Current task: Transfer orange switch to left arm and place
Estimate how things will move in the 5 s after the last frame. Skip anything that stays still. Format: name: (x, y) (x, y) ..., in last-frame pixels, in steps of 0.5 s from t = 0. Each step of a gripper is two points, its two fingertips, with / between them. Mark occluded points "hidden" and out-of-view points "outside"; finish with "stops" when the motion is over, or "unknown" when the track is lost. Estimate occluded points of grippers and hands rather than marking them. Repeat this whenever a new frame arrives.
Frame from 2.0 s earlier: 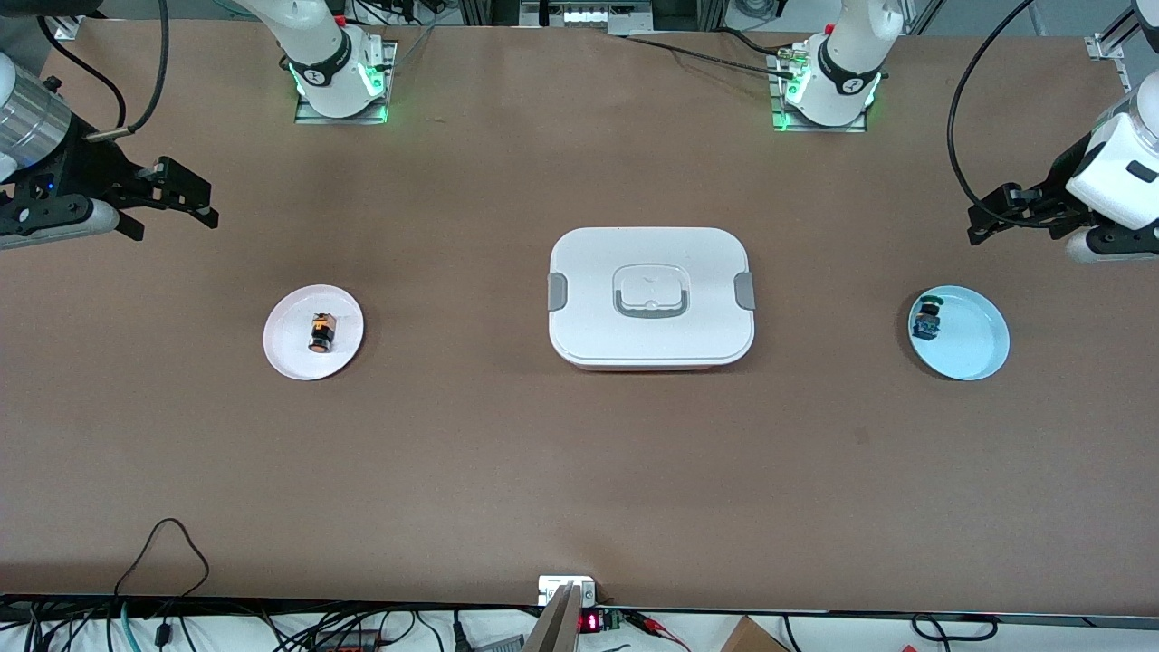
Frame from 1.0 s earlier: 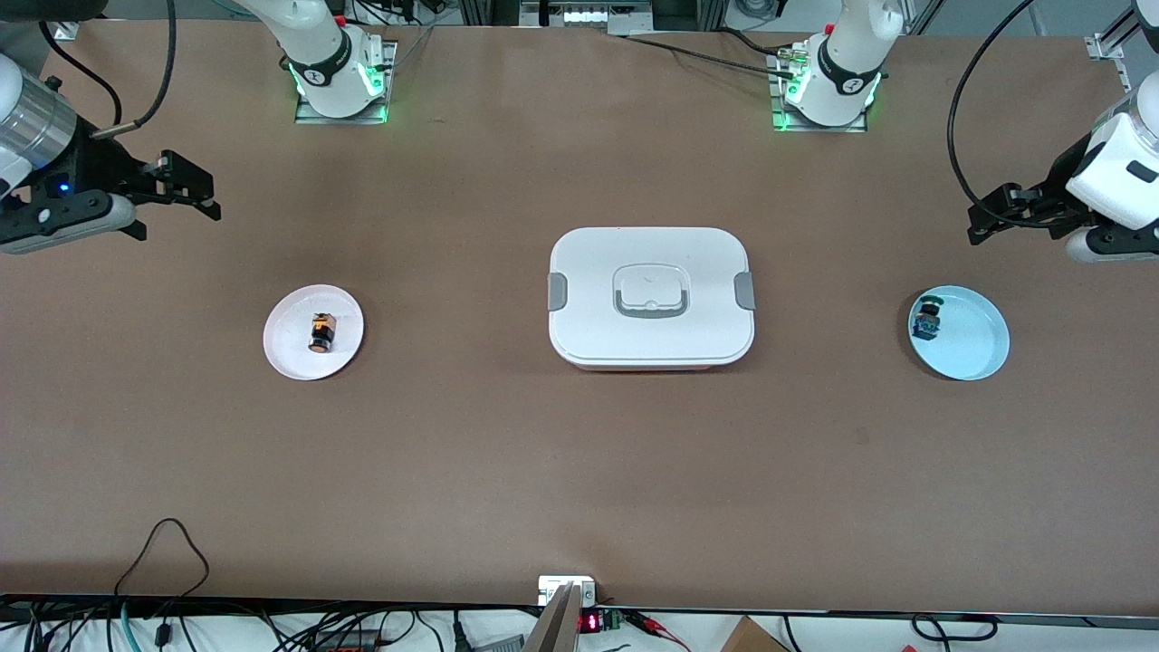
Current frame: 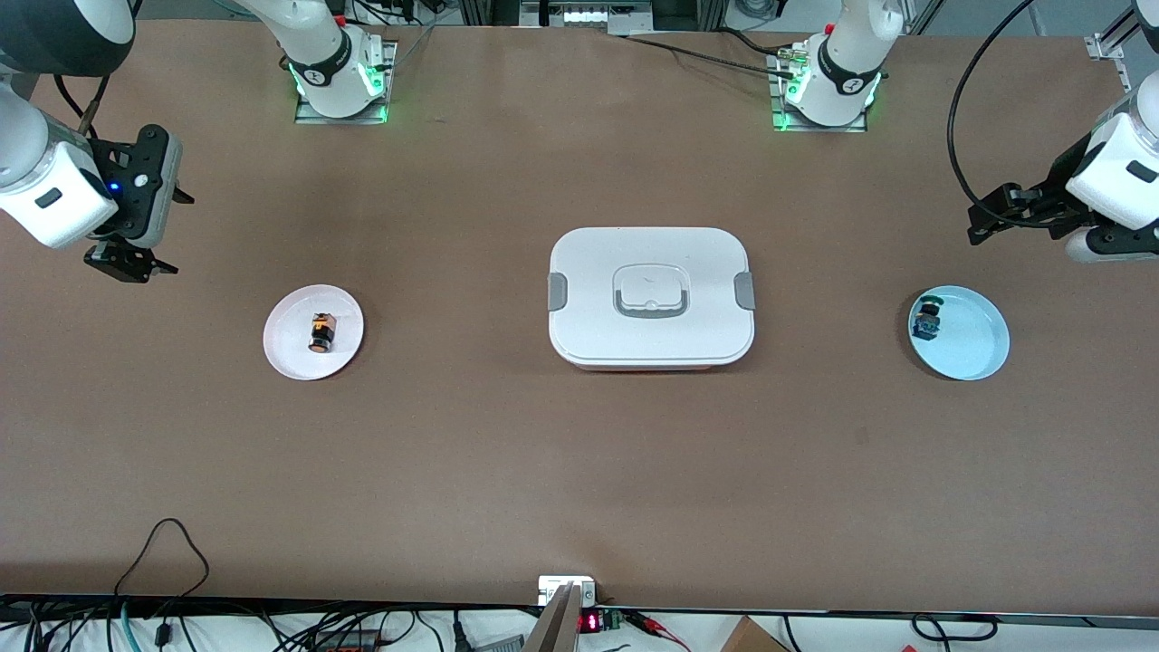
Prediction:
orange and black switch: (322, 333) (322, 333) (322, 333) (322, 333) (322, 333) (322, 333) (322, 333) (322, 333) (322, 333) (318, 330) (293, 312)
robot's right gripper: (170, 268)/(185, 205) (199, 283)/(204, 220) (254, 329)/(257, 275) (287, 347)/(291, 300) (303, 355)/(307, 310) (310, 357)/(315, 312) (312, 356)/(318, 312) (316, 355)/(321, 312) (318, 351)/(322, 320) (316, 352)/(320, 320) (296, 336)/(300, 300)

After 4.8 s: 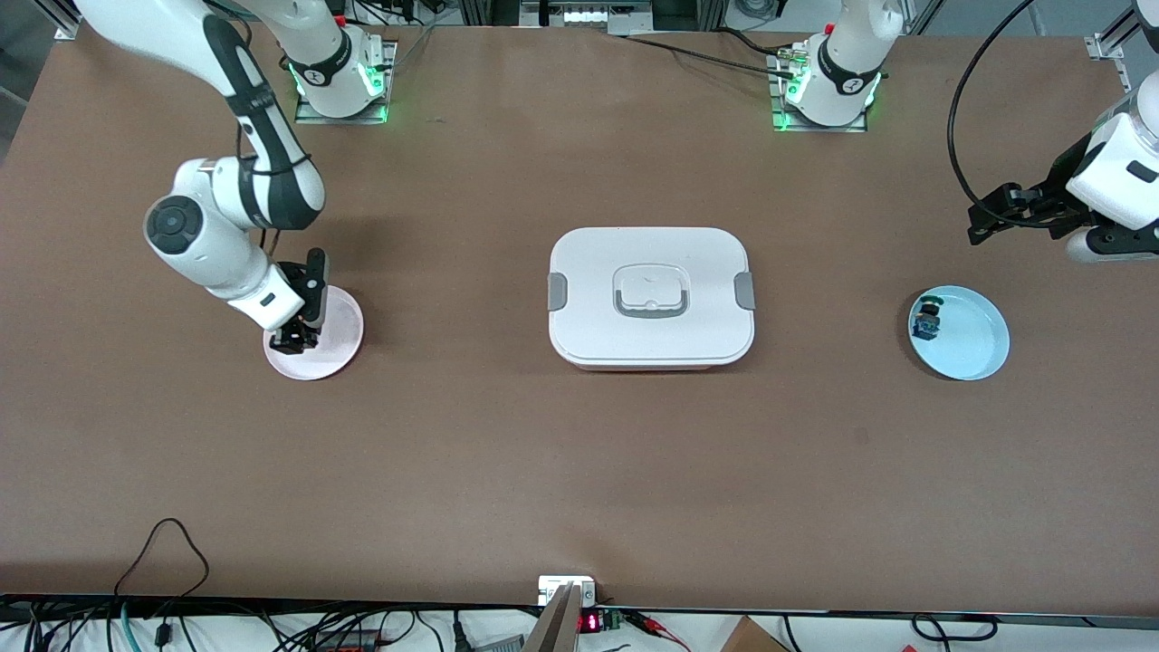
orange and black switch: (310, 324) (260, 289) (231, 258) (244, 245) (295, 249) (327, 251) (343, 251) (426, 263) (490, 273) (520, 279) (531, 283)
robot's left gripper: (973, 238)/(1047, 233) (973, 238)/(1047, 233) (977, 238)/(1051, 233) (981, 236)/(1053, 229) (936, 219)/(995, 215) (845, 219)/(875, 224) (743, 259)/(745, 277) (594, 271)/(601, 298) (535, 252)/(547, 282) (520, 249)/(532, 279) (521, 268)/(526, 280)
robot's right gripper: (307, 346)/(311, 312) (258, 308)/(260, 266) (201, 271)/(203, 224) (266, 261)/(264, 213) (320, 275)/(313, 228) (341, 278)/(335, 234) (350, 276)/(345, 231) (436, 290)/(432, 244) (498, 302)/(497, 253) (532, 304)/(533, 255) (535, 309)/(537, 260)

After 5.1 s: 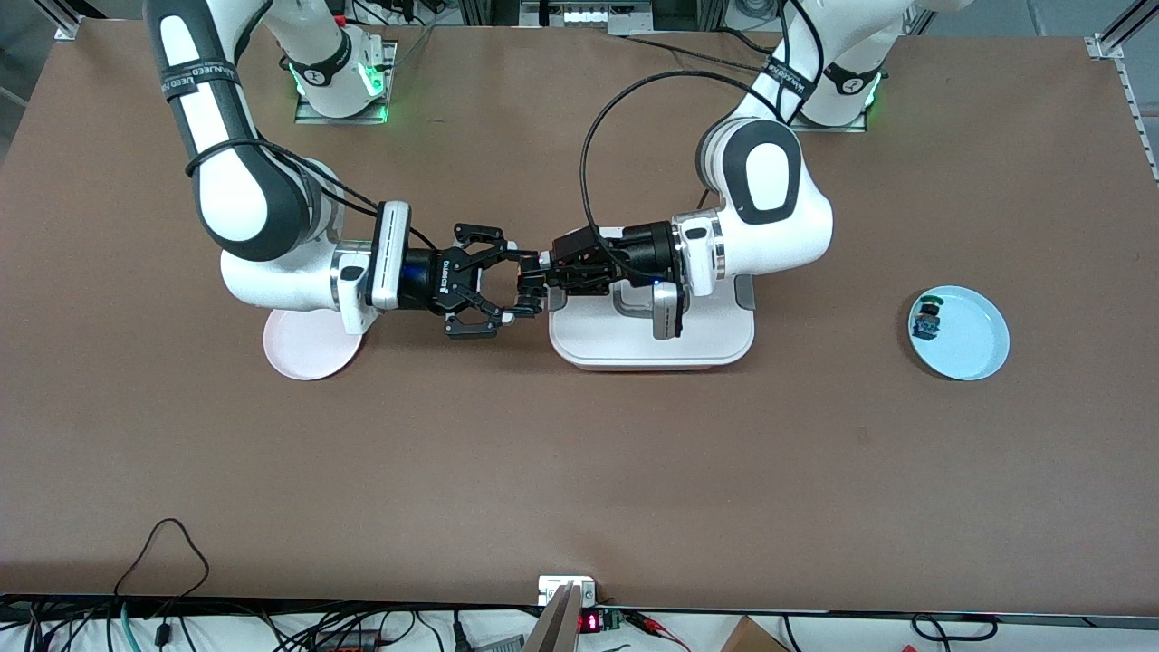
orange and black switch: (532, 284) (531, 289) (536, 295) (597, 326) (693, 329) (793, 333) (917, 340) (975, 331) stops
robot's left gripper: (522, 269)/(528, 281) (524, 274)/(530, 286) (529, 279)/(534, 291) (590, 313)/(599, 327) (687, 312)/(697, 329) (788, 313)/(797, 332) (940, 329)/(946, 349) (1002, 322)/(1004, 340) (980, 320)/(982, 337) (979, 327)/(981, 343) (975, 320)/(980, 352)
robot's right gripper: (536, 310)/(539, 261) (531, 320)/(535, 252) (497, 319)/(498, 249) (409, 304)/(402, 234) (368, 291)/(357, 222) (293, 263)/(287, 193) (204, 233)/(223, 167) (159, 215)/(212, 166) (116, 254)/(181, 208) (105, 254)/(173, 214) (102, 227)/(175, 213)

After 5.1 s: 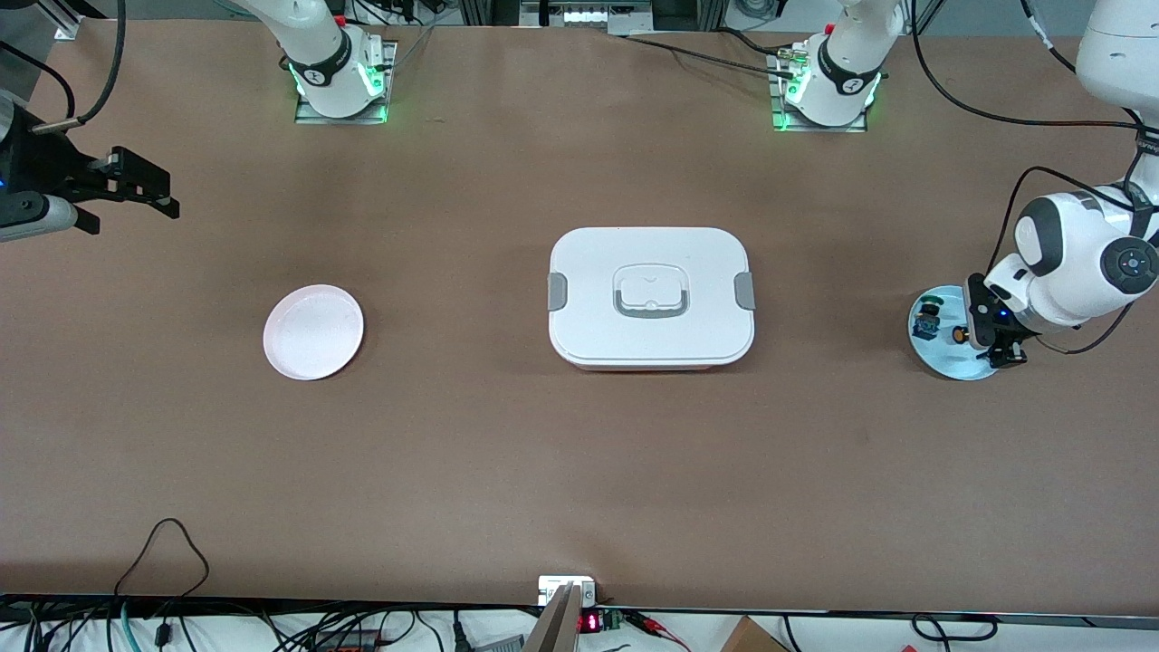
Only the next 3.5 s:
robot's left gripper: (975, 318)/(981, 357) (1000, 298)/(1009, 348) (991, 265)/(1016, 317) (978, 249)/(1035, 285) (987, 265)/(1063, 269) (978, 255)/(1051, 252) (978, 252)/(1050, 249) (973, 243)/(1045, 242)
robot's right gripper: (101, 226)/(173, 213) (123, 258)/(194, 246) (134, 273)/(204, 262) (129, 272)/(200, 260) stops

